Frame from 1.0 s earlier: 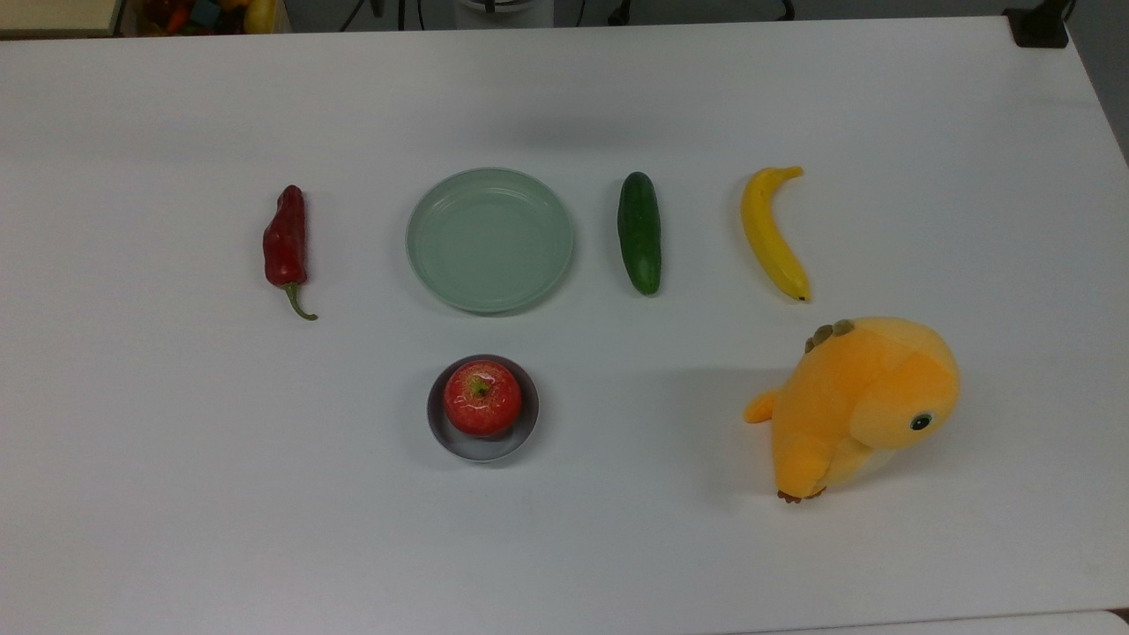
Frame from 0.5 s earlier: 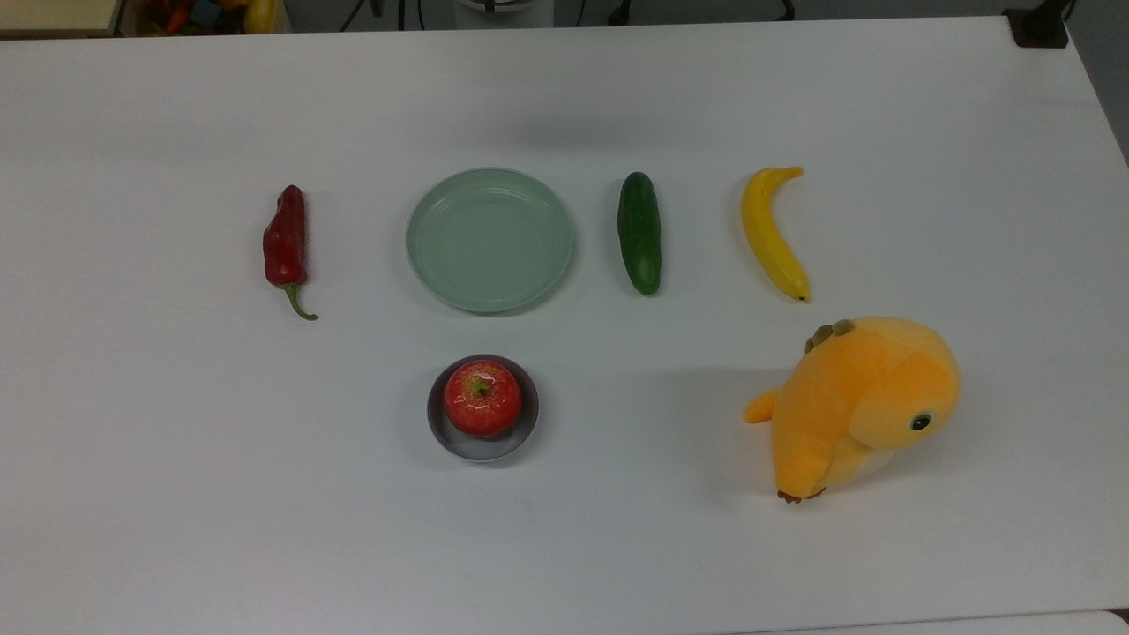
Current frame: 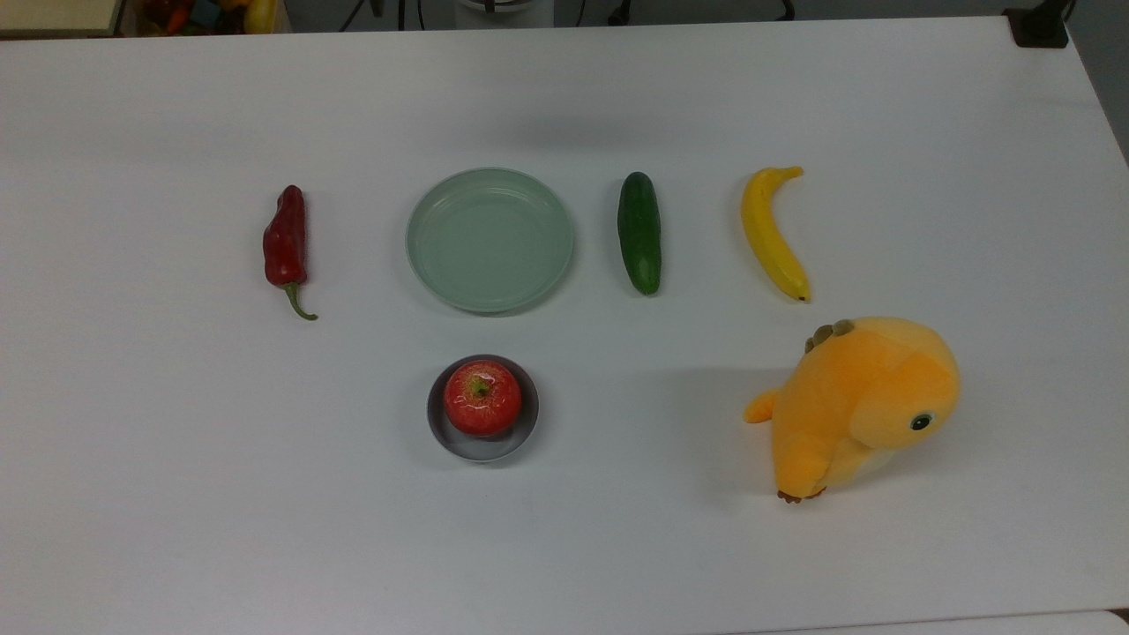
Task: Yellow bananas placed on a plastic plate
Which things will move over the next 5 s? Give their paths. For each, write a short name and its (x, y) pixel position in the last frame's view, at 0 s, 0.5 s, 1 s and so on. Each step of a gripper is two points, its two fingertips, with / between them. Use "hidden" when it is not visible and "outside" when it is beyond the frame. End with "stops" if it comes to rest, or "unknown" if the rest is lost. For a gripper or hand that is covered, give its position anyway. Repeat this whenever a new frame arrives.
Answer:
black two-finger gripper: (378, 16)/(490, 12) (385, 21)/(496, 14) (432, 21)/(539, 6) (502, 20)/(608, 2) outside (658, 21)/(759, 9) (708, 104)/(798, 95) (723, 169)/(805, 165) (718, 214)/(793, 212) (730, 225)/(775, 220) (735, 227)/(771, 222)

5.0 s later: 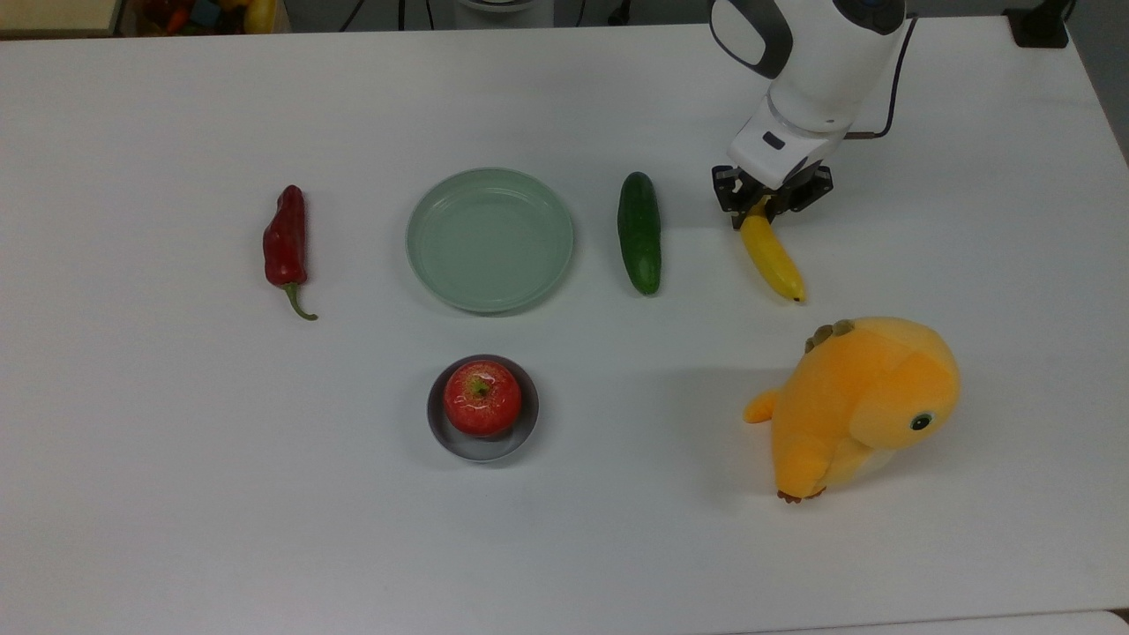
yellow banana: (769, 235) (760, 212) (682, 185) (517, 196) (486, 215) (479, 236) stops
black two-finger gripper: (736, 228)/(771, 222) (727, 206)/(762, 201) (648, 177)/(685, 173) (485, 185)/(520, 187) (455, 200)/(489, 204) (451, 224)/(483, 227) (441, 228)/(482, 233) (417, 220)/(492, 230) (398, 177)/(485, 189) (370, 86)/(468, 103) outside

